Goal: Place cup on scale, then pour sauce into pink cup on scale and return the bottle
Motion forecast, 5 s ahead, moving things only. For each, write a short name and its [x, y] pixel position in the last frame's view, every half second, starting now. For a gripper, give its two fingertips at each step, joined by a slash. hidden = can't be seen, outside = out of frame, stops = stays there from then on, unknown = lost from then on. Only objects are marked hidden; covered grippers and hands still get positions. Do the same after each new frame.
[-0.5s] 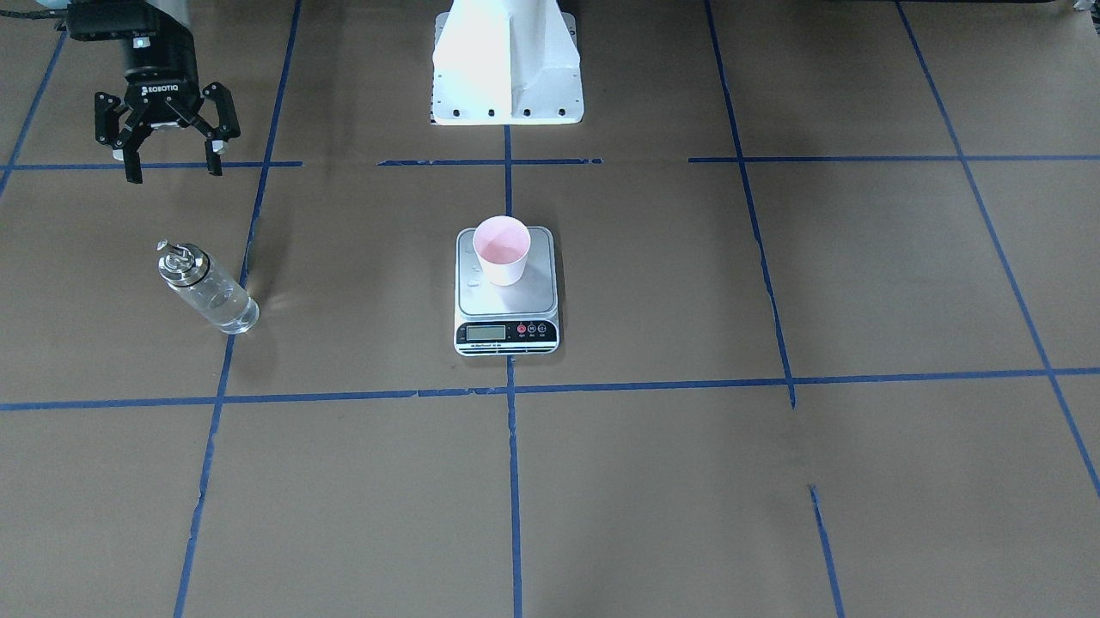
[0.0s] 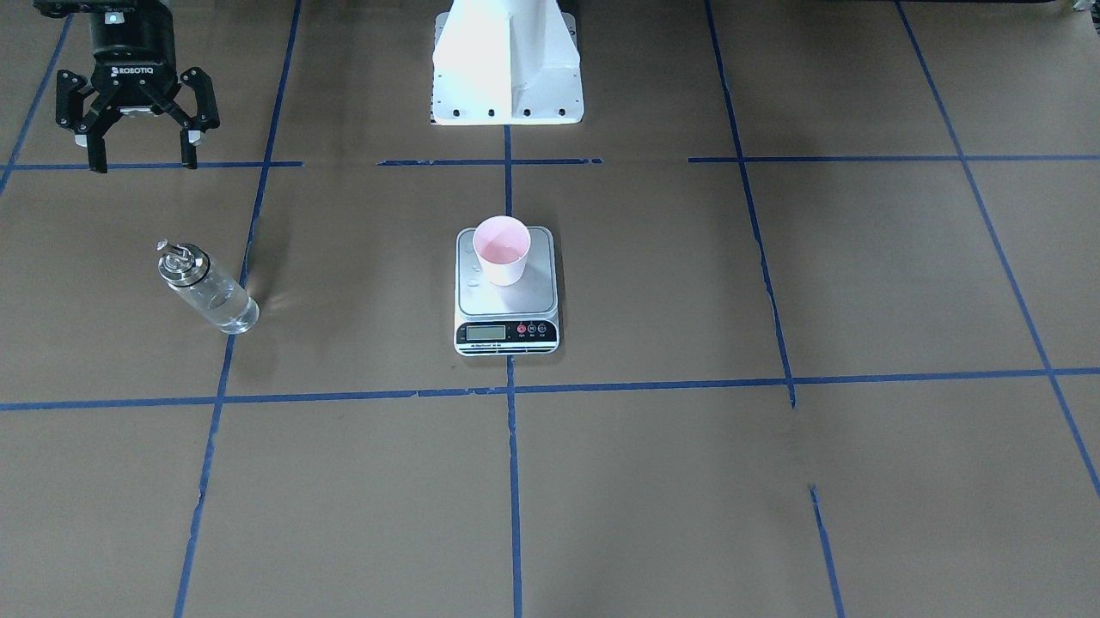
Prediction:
robot's right gripper: [176, 178]/[89, 181] [82, 247]/outside outside outside outside outside outside outside outside outside outside

